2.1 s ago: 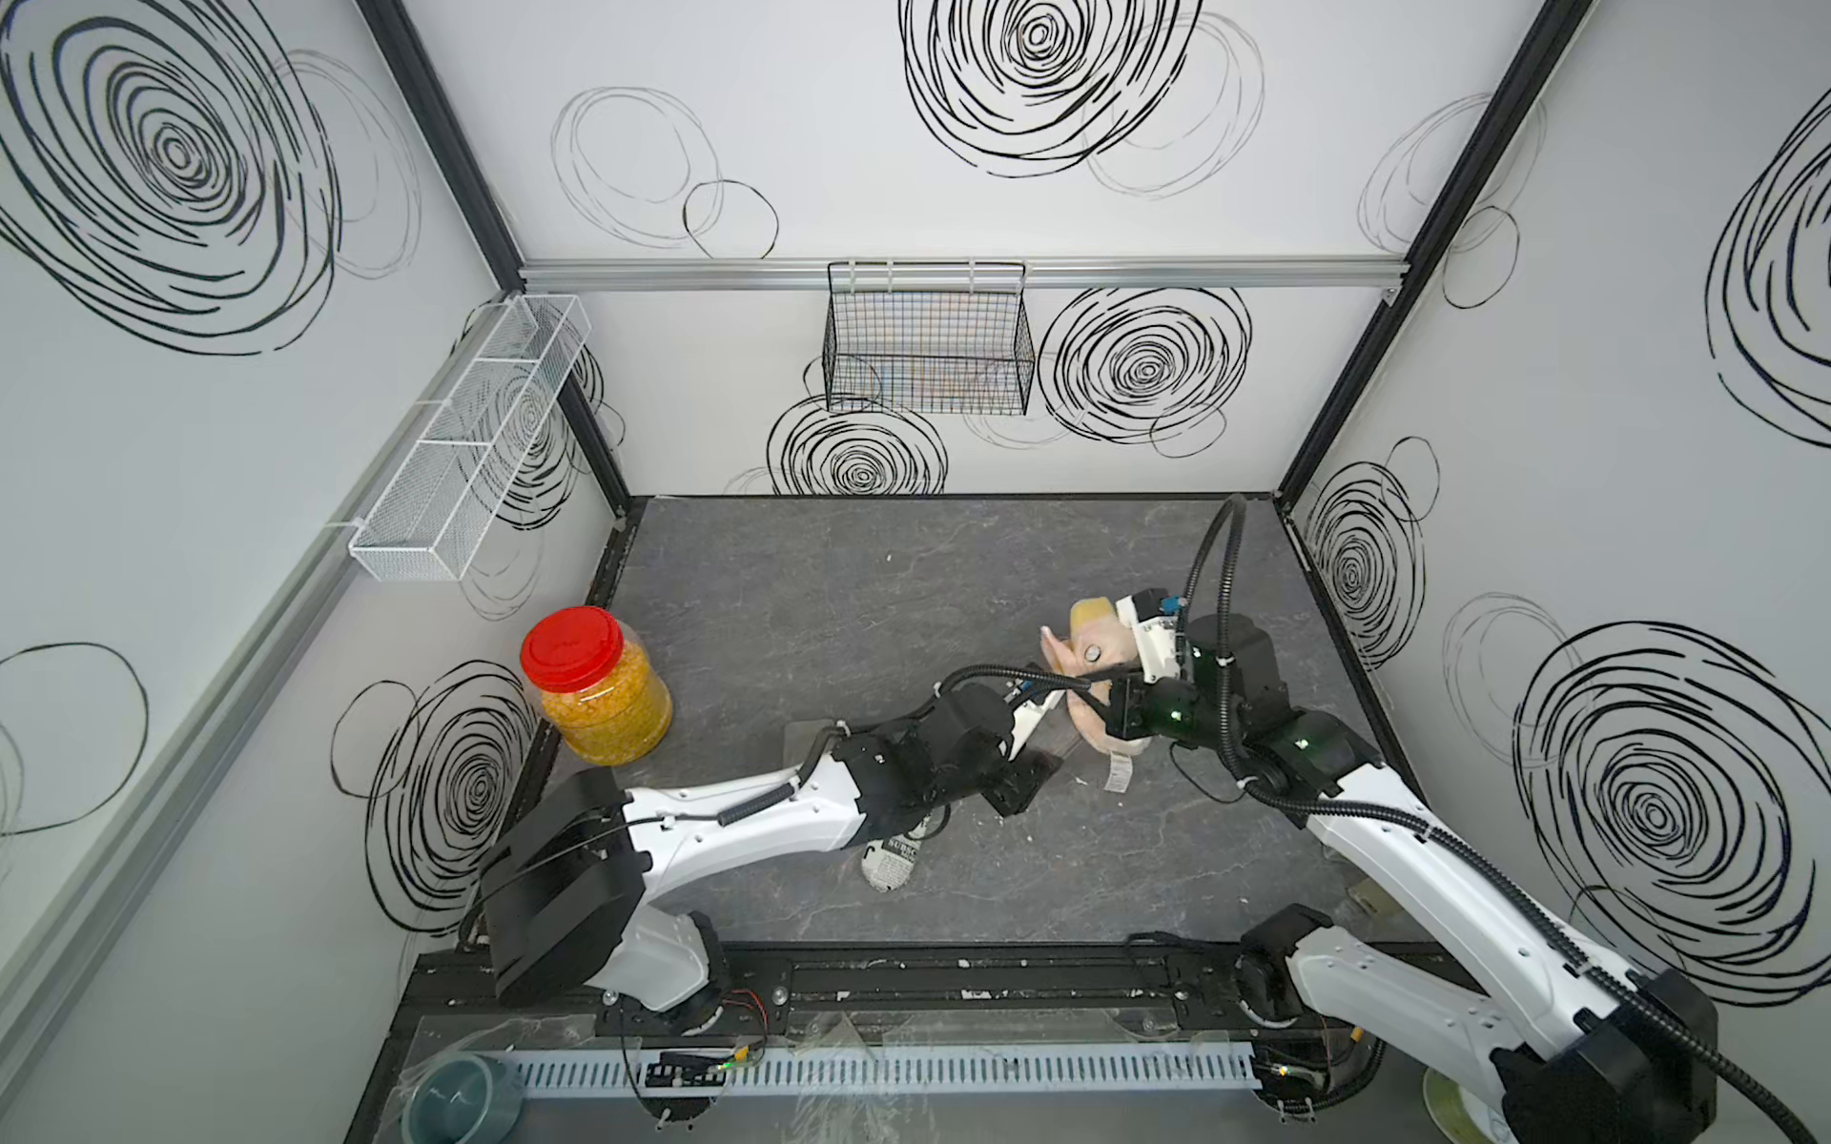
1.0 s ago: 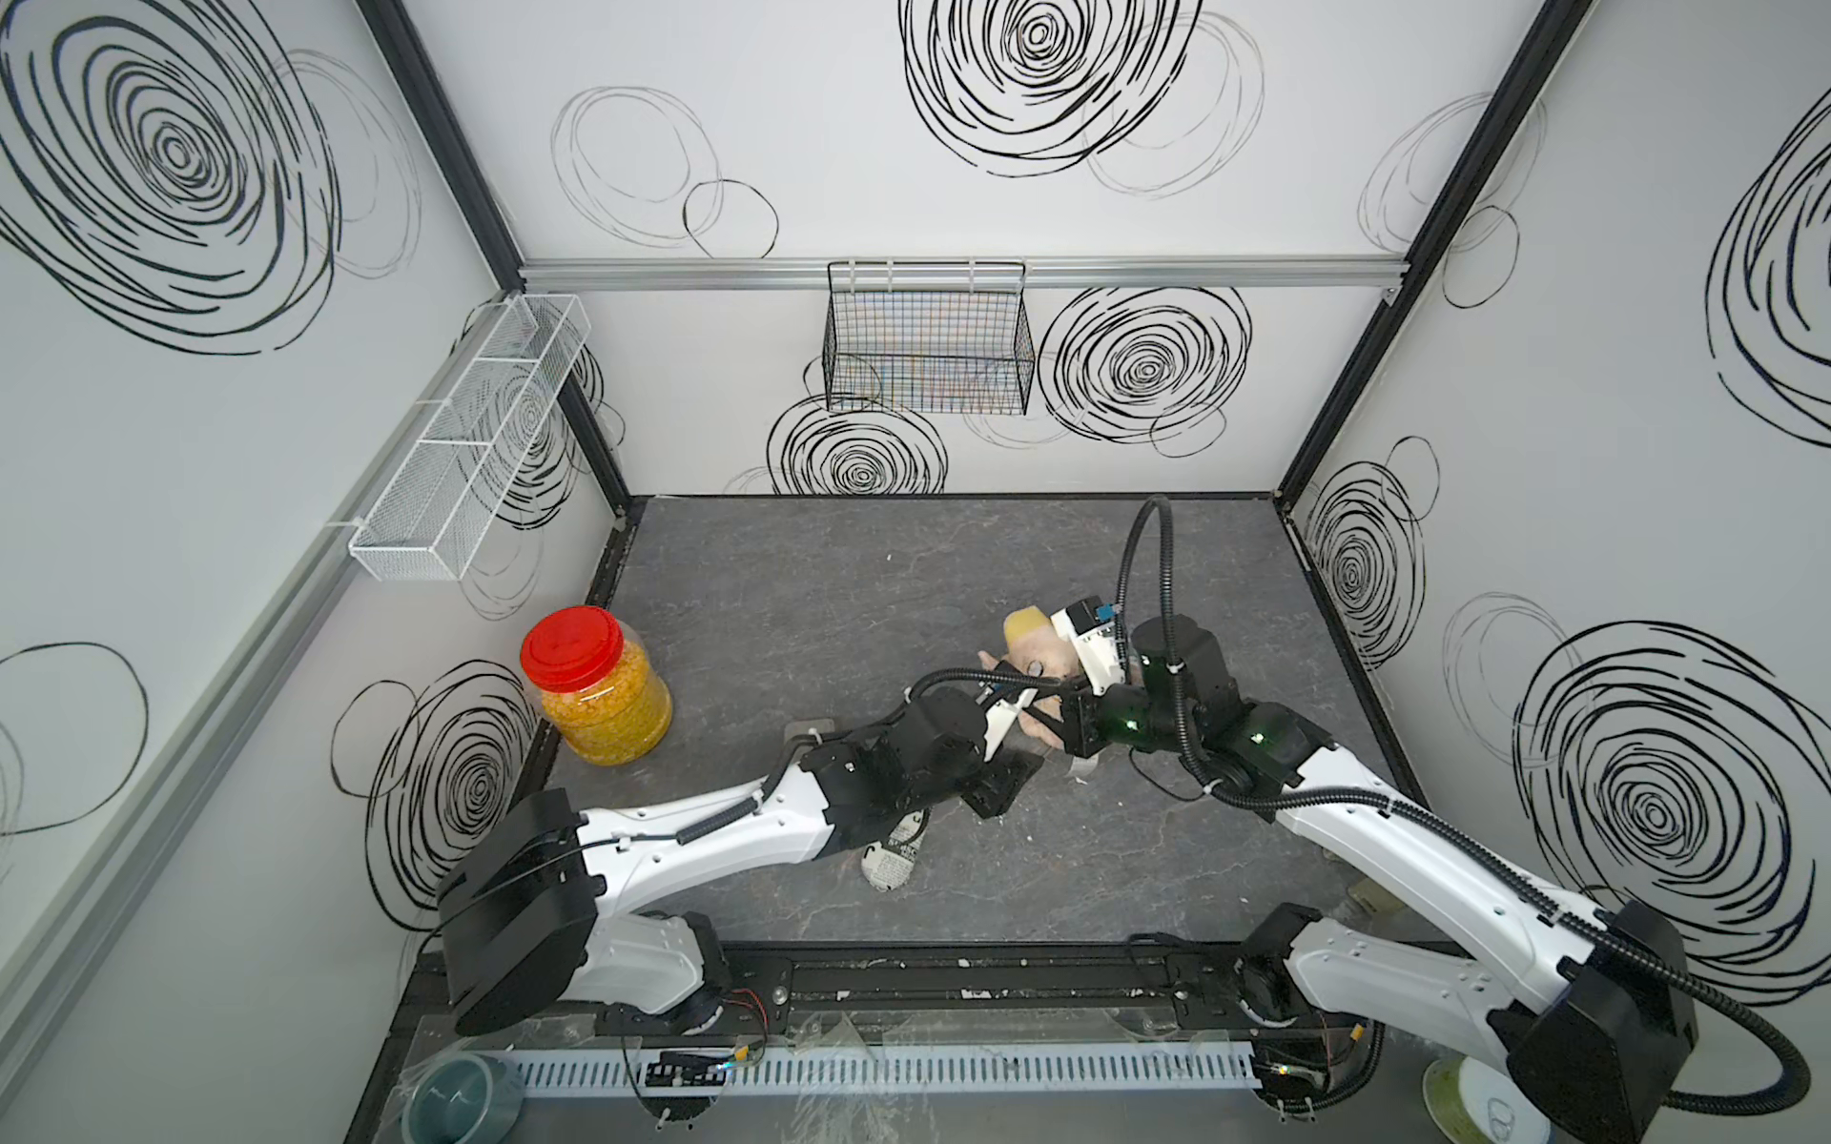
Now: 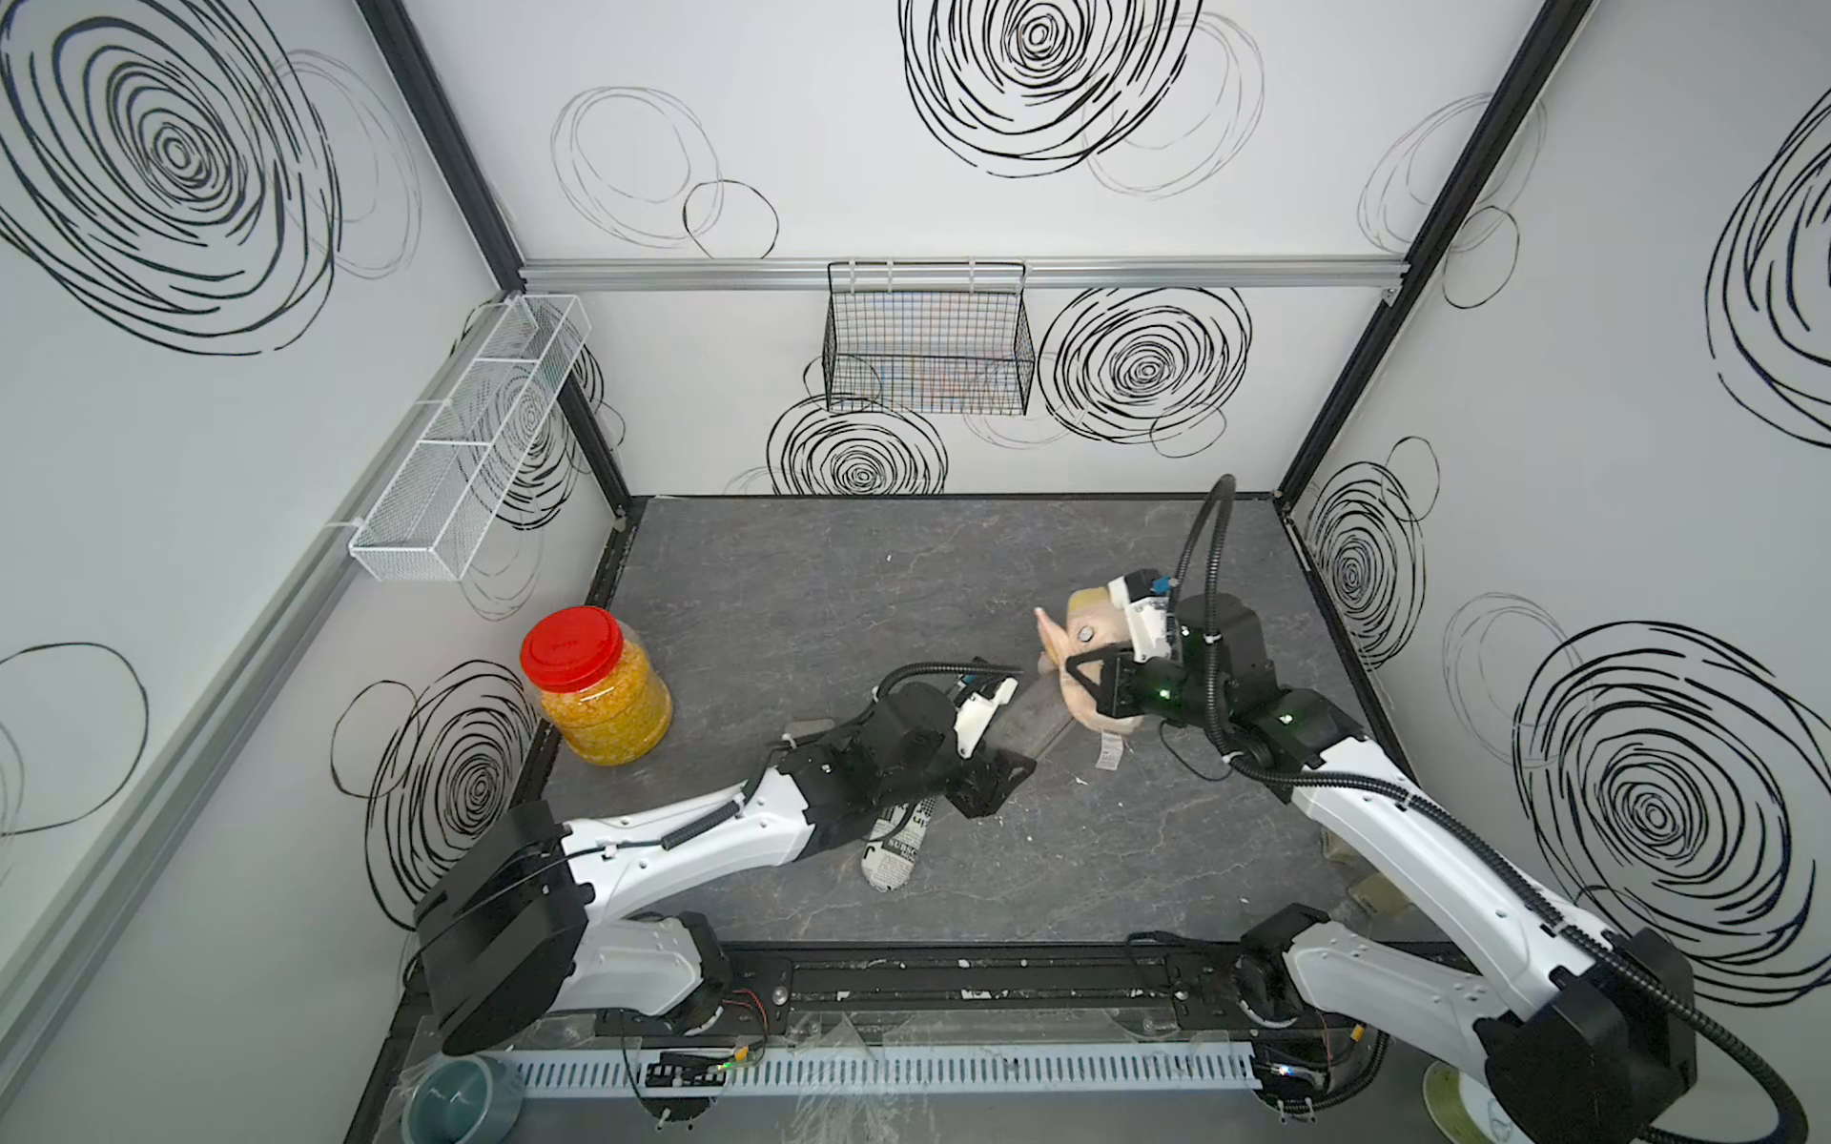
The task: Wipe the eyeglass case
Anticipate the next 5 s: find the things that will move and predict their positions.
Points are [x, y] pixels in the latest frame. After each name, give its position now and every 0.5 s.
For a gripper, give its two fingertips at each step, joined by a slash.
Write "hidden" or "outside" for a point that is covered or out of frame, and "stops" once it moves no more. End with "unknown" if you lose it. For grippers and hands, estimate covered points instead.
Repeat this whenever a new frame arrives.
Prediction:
peach and yellow cloth: [1093, 661] [1101, 666] [1041, 666] [1049, 672] [1066, 668] [1044, 671] [1076, 670] [1082, 682] [1083, 699] [1060, 735] [1046, 745]
grey eyeglass case: [1021, 735] [1009, 704] [993, 706] [994, 705] [994, 701] stops
robot's left gripper: [997, 735]/[1032, 763] [984, 720]/[1008, 733] [979, 726]/[999, 734] [982, 723]/[1000, 732] [980, 722]/[998, 730] [978, 721]/[998, 729] [981, 718]/[999, 727] [971, 710]/[988, 721] stops
robot's right gripper: [1069, 665]/[1074, 664] [1072, 658]/[1076, 656] [1031, 679]/[1035, 677] [1002, 709]/[1005, 705] [1049, 661]/[1054, 658] [1040, 670]/[1045, 667] [1002, 707]/[1006, 703] [1112, 643]/[1118, 641] [1004, 738]/[1008, 733] [1042, 697]/[1049, 692] [997, 741]/[1002, 734]

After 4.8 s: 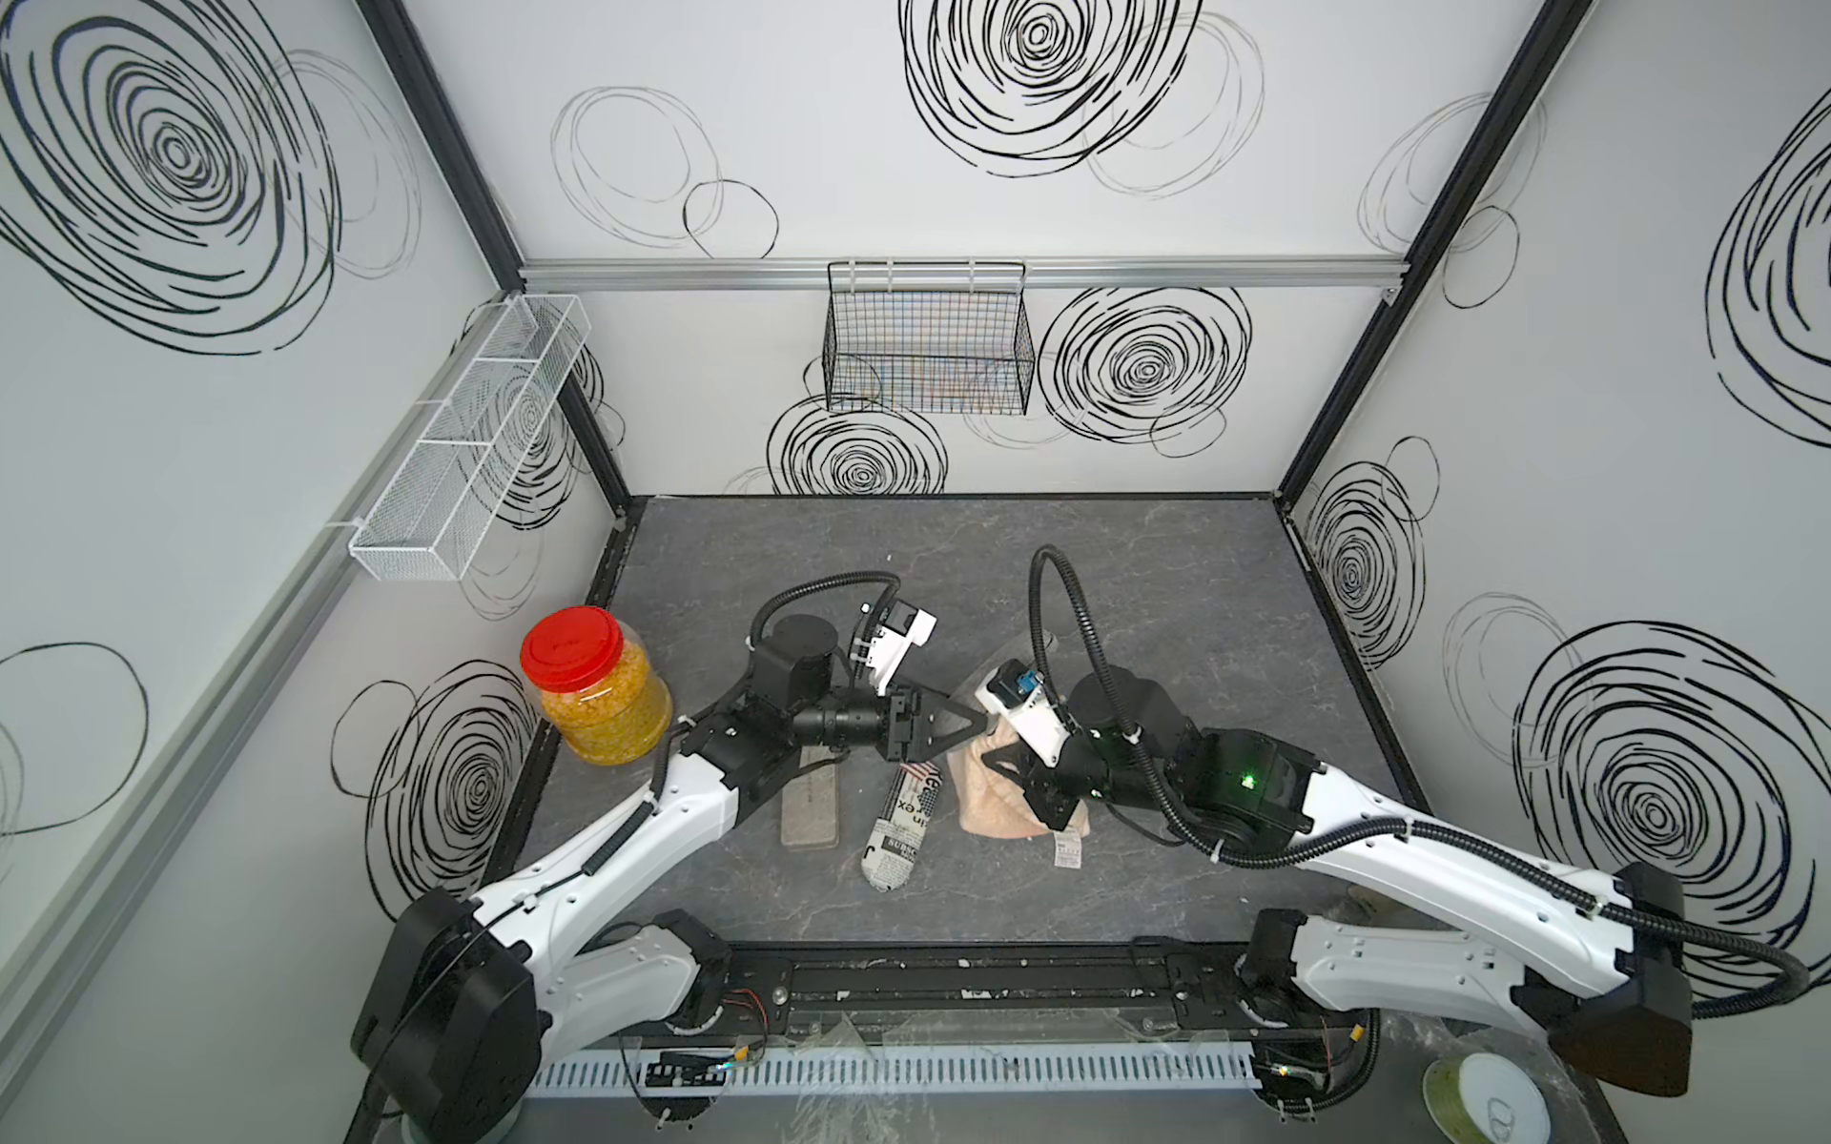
peach and yellow cloth: [1013, 781] [1096, 692] [1027, 769] [1121, 641] [1113, 657] [1095, 655] [1114, 657] [1100, 672] [1159, 635] [1084, 621] [1024, 658]
grey eyeglass case: [993, 686] [993, 689] [993, 689] [1007, 721] [1011, 727] [1015, 731] [1023, 732] [1022, 730] [1041, 749] [1027, 755] [1036, 764]
robot's left gripper: [967, 713]/[985, 725] [967, 718]/[985, 730] [967, 719]/[985, 732] [973, 746]/[987, 763] [981, 752]/[994, 770] [985, 752]/[998, 770] [989, 752]/[1002, 771] [990, 750]/[1003, 770] [998, 752]/[1023, 792] stops
robot's right gripper: [985, 759]/[990, 752] [1051, 680]/[1057, 676] [1006, 736]/[1012, 730] [1108, 623]/[1113, 621] [1075, 657]/[1079, 656] [1092, 650]/[1094, 648] [1094, 655]/[1098, 655] [1091, 650]/[1093, 649] [1147, 603]/[1152, 604] [1074, 599]/[1076, 598] [1011, 644]/[1015, 642]

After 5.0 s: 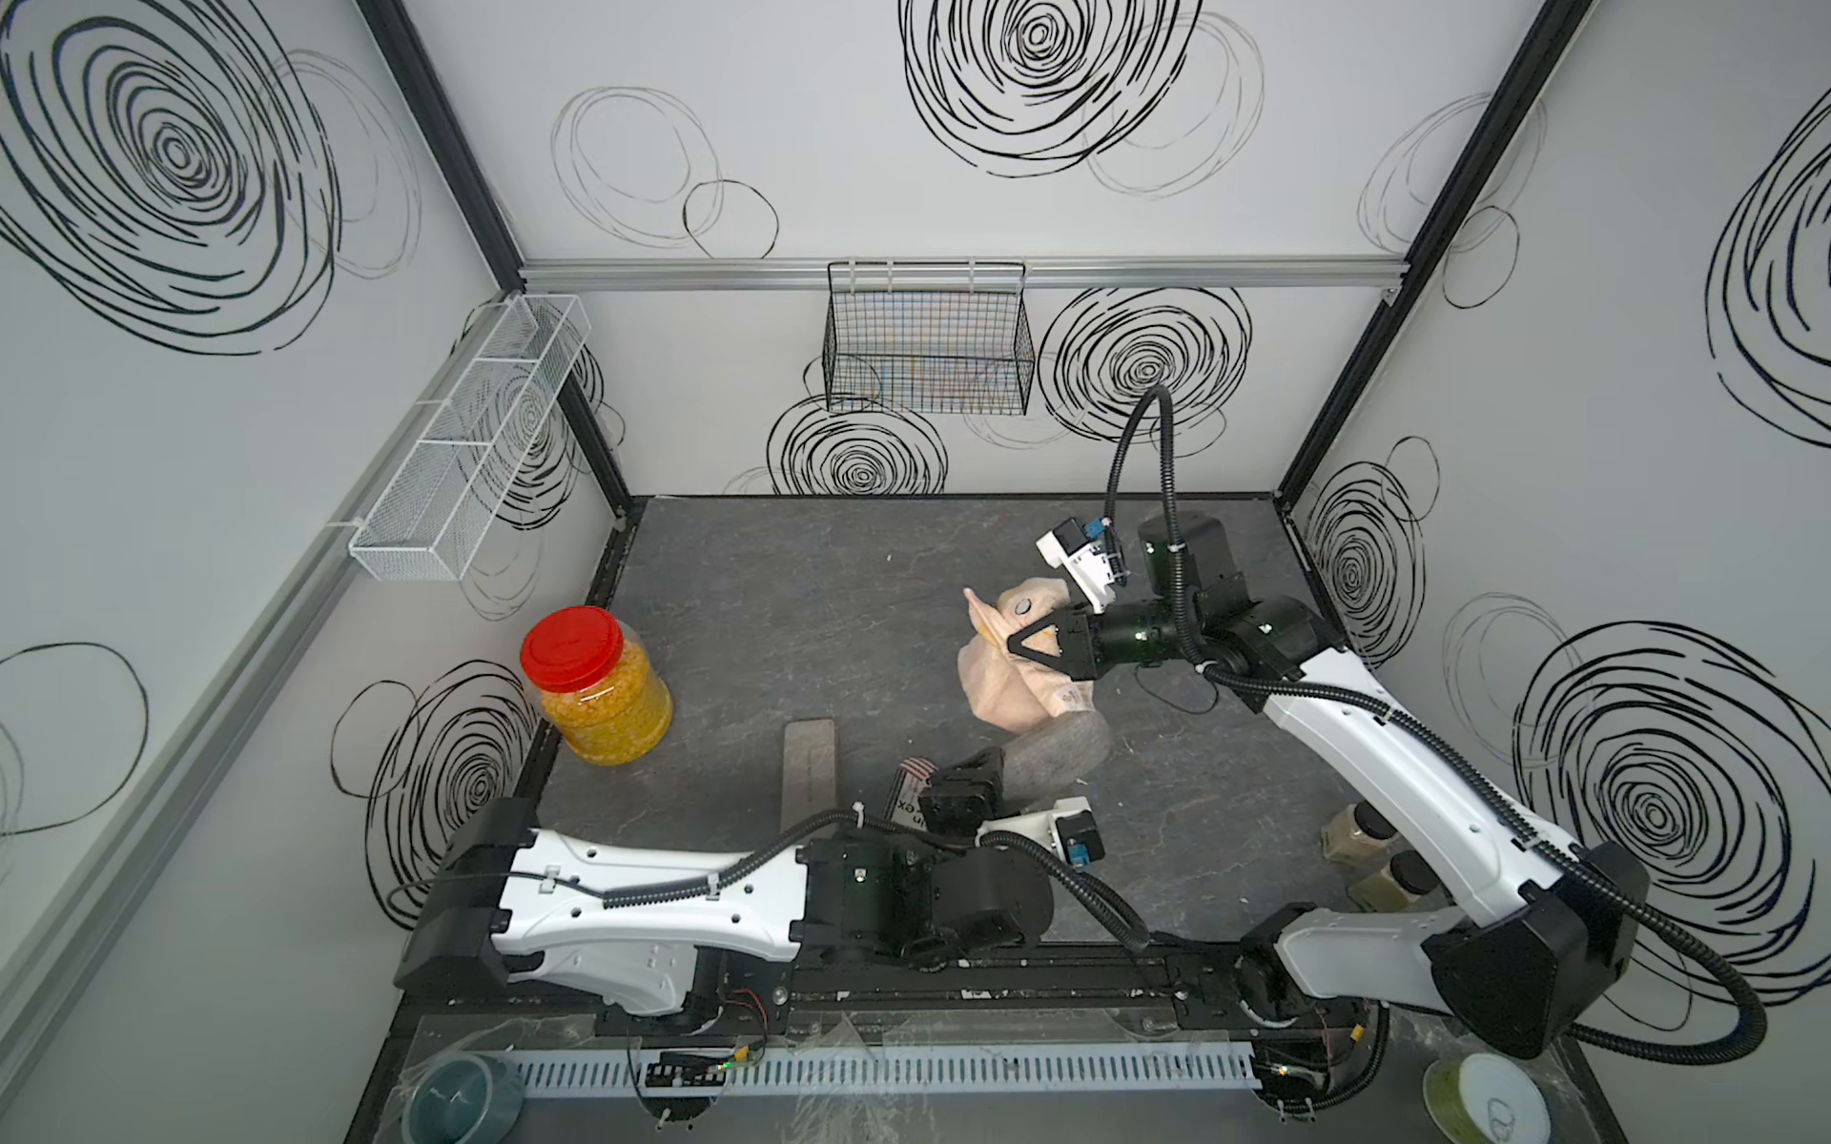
peach and yellow cloth: [1024, 658] [1020, 671] [1015, 684] [1010, 698] [1046, 682] [1046, 686] [1086, 686] [1065, 688] [1027, 699] [1048, 710] [1174, 730]
robot's right gripper: [1011, 644]/[1015, 642] [1003, 689]/[1005, 686] [1059, 672]/[1063, 670] [998, 705]/[1001, 702] [987, 711]/[990, 707] [1057, 670]/[1061, 669] [1010, 693]/[1013, 691] [1000, 704]/[1003, 701] [1061, 675]/[1066, 674] [1042, 691]/[1047, 690] [1162, 694]/[1168, 696]

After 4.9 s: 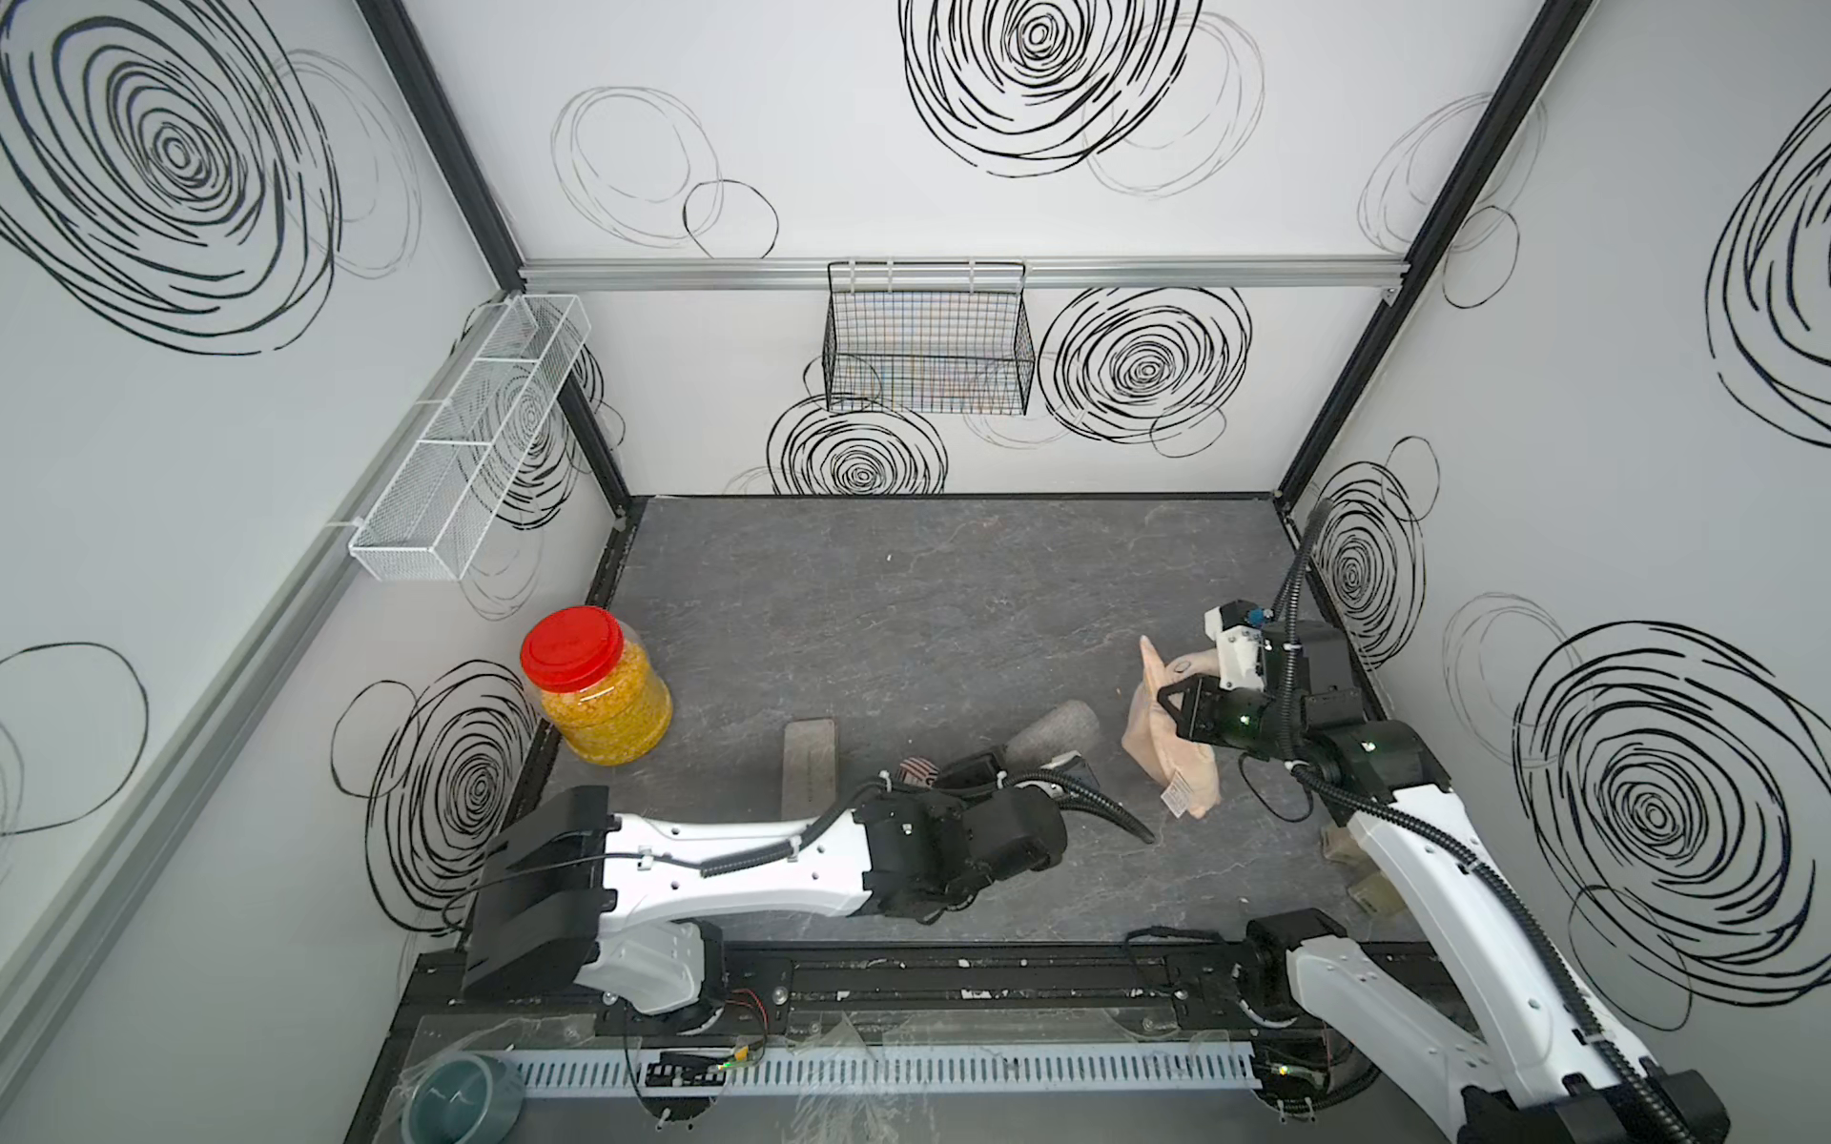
peach and yellow cloth: [1176, 726] [1164, 746] [1139, 787] [1106, 754] [1073, 721] [1143, 720] [1176, 730] [1182, 732] [1180, 732] [1139, 722] [1103, 710]
robot's left gripper: [999, 749]/[1024, 795] [1005, 771]/[1044, 799] [1018, 773]/[1062, 796] [1016, 784]/[1063, 808] [975, 747]/[1028, 789] [996, 749]/[1023, 823] [1020, 733]/[1043, 805] [1019, 755]/[1046, 816] [1013, 773]/[1036, 818] [1023, 764]/[1047, 805] [1027, 757]/[1055, 795]
robot's right gripper: [1160, 696]/[1167, 697] [1150, 714]/[1156, 716] [1123, 756]/[1129, 758] [1063, 740]/[1069, 742] [1057, 694]/[1062, 695] [1143, 692]/[1149, 693] [1176, 697]/[1182, 700] [1176, 700]/[1181, 702] [1175, 701]/[1181, 704] [1128, 705]/[1132, 707] [1057, 727]/[1060, 727]

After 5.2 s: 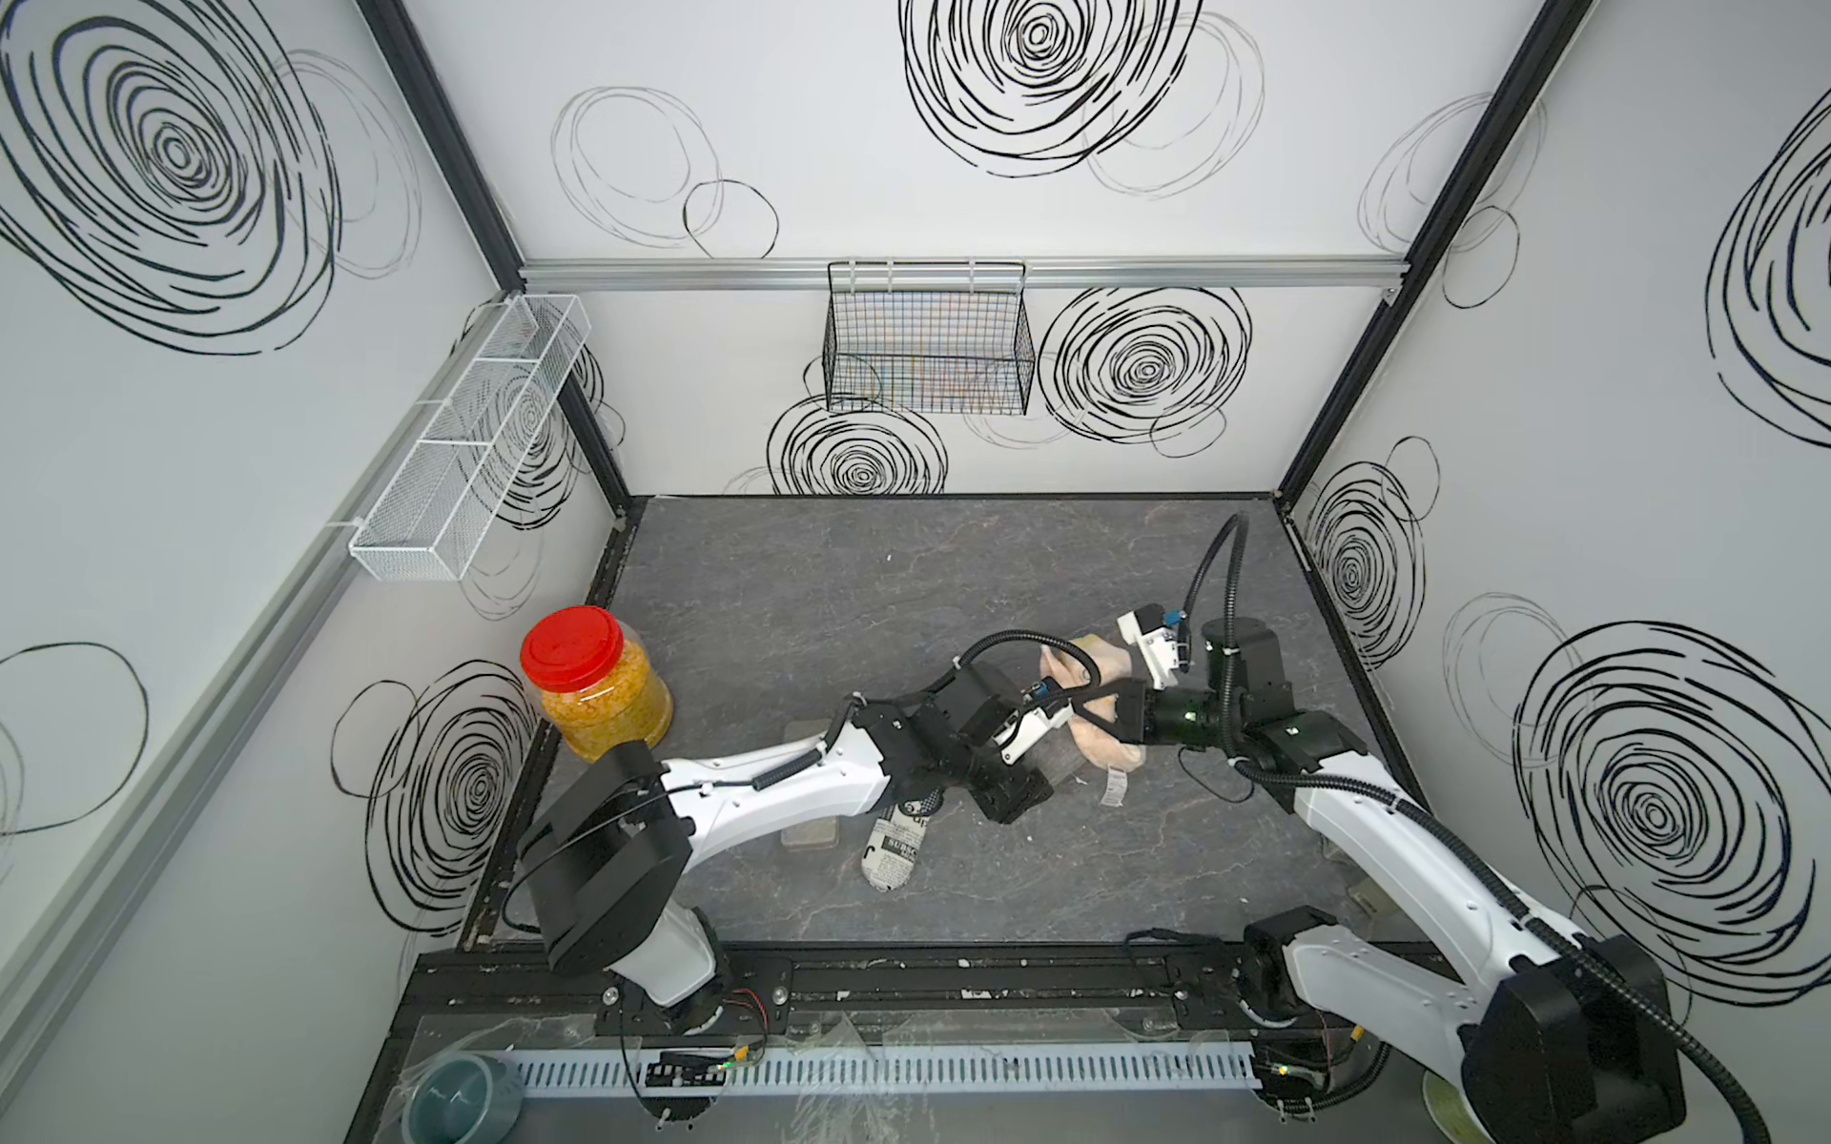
peach and yellow cloth: [1096, 706] [1064, 706] [1096, 695] [1127, 698] [1079, 686] [1068, 685] [1058, 684] [1115, 699] [1070, 757] [1082, 743] [1088, 739]
grey eyeglass case: [1041, 766] [1039, 761] [1041, 758] [1050, 749] [1036, 726] [1032, 723] [1028, 719] [1033, 717] [1021, 706] [1007, 716] [1007, 719]
robot's left gripper: [1021, 755]/[1050, 793] [1028, 744]/[1058, 781] [1027, 743]/[1058, 779] [1031, 750]/[1061, 780] [1035, 741]/[1057, 758] [1028, 735]/[1049, 748] [1027, 740]/[1047, 753] [1018, 731]/[1037, 749] [1006, 719]/[1024, 735] [986, 738]/[1001, 757] [987, 738]/[1002, 757]
robot's right gripper: [1074, 705]/[1078, 705] [1038, 719]/[1041, 718] [1071, 696]/[1074, 696] [1109, 683]/[1113, 684] [1064, 710]/[1067, 708] [1068, 693]/[1071, 691] [1038, 720]/[1041, 717] [1117, 675]/[1123, 675] [1029, 753]/[1032, 749] [1059, 713]/[1065, 708] [1024, 758]/[1029, 752]

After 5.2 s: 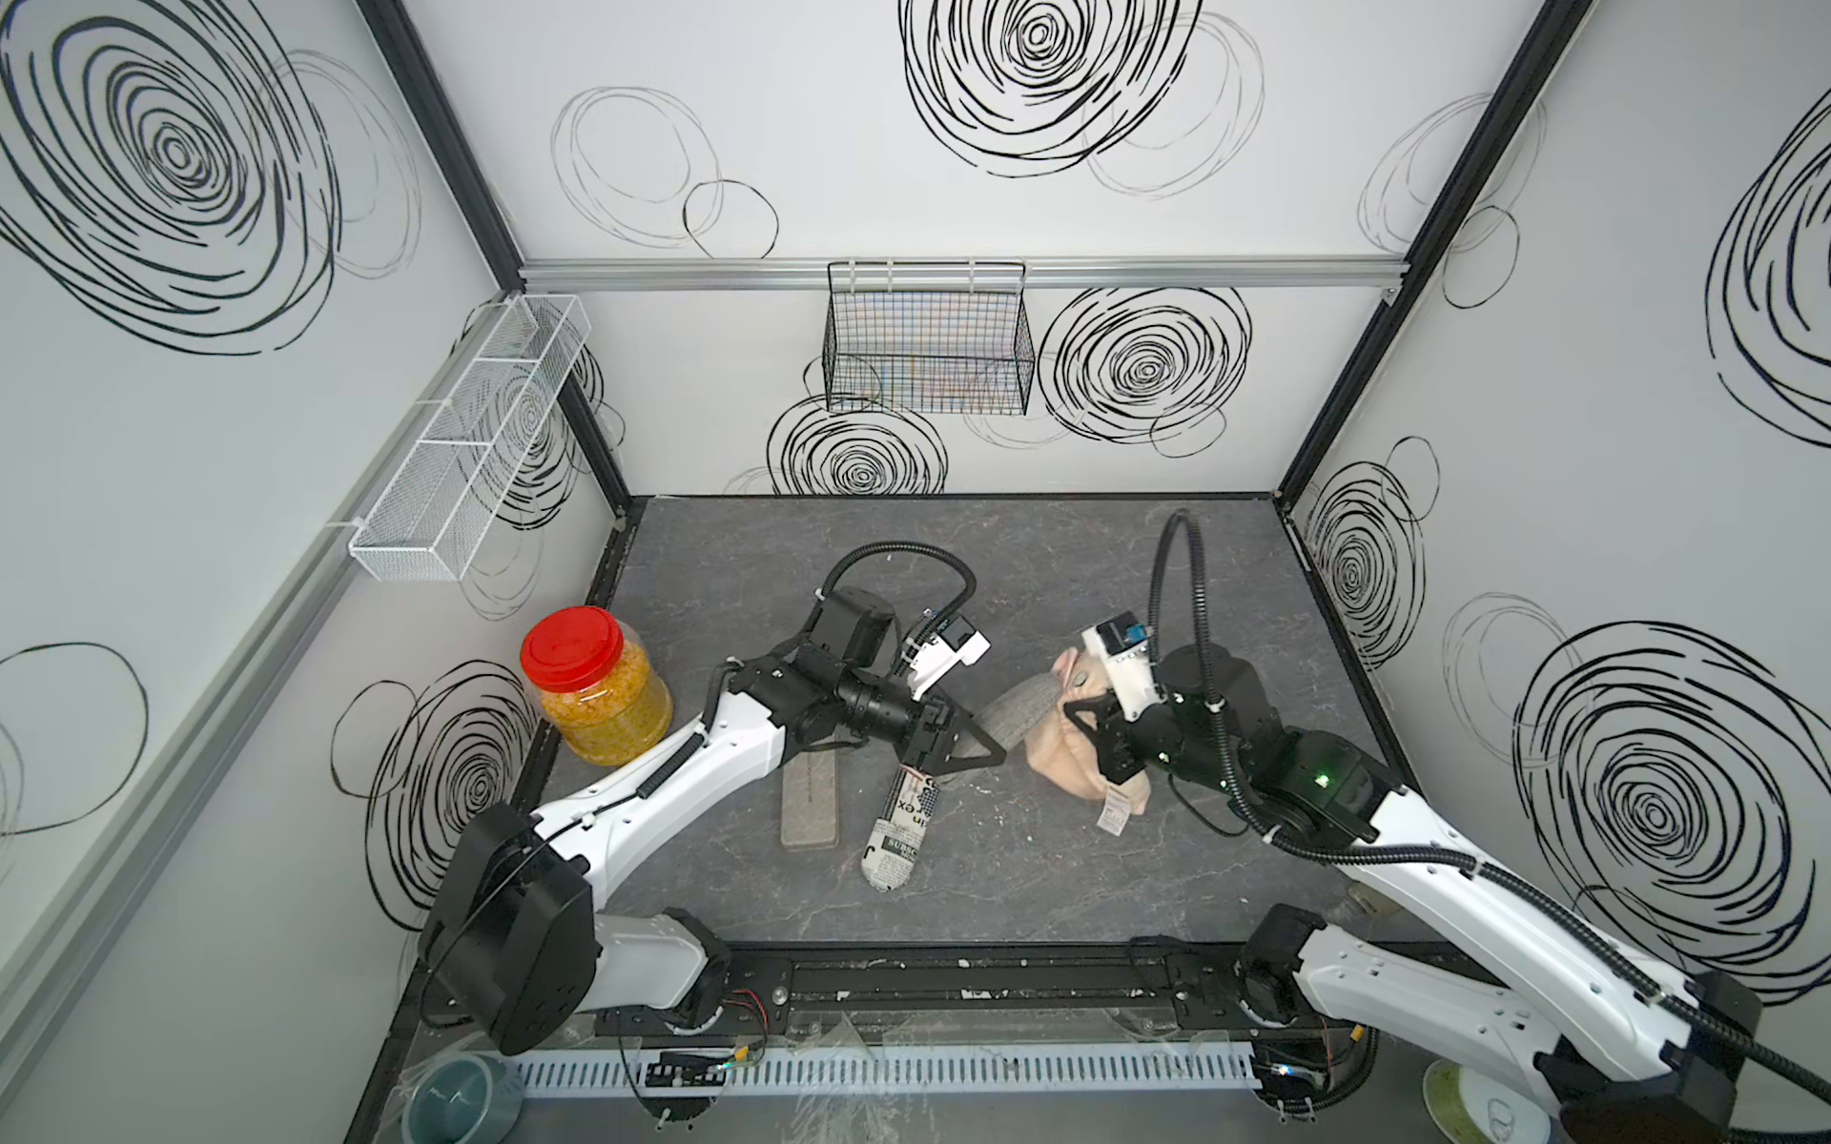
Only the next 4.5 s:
peach and yellow cloth: [1090, 738] [1101, 656] [1099, 668] [1107, 671] [1072, 689] [1064, 684] [1069, 694] [1137, 694] [1190, 690] [1181, 697]
grey eyeglass case: [1007, 721] [1028, 733] [1051, 759] [1073, 782] [1054, 750] [1038, 741] [1028, 738] [1029, 750] [1029, 795] [1021, 808]
robot's left gripper: [988, 740]/[1003, 760] [1009, 743]/[1023, 769] [1031, 761]/[1050, 799] [1032, 754]/[1055, 809] [1020, 736]/[1040, 790] [1009, 724]/[1031, 776] [1003, 727]/[1024, 778] [985, 735]/[1014, 783] [1012, 823]/[1052, 861] [1010, 849]/[1051, 883]
robot's right gripper: [1069, 707]/[1075, 703] [1086, 646]/[1089, 644] [1111, 643]/[1115, 644] [1106, 646]/[1107, 646] [1054, 682]/[1055, 682] [1049, 692]/[1050, 692] [1034, 685]/[1036, 684] [1122, 676]/[1125, 675] [1179, 663]/[1185, 663] [1169, 672]/[1176, 672]

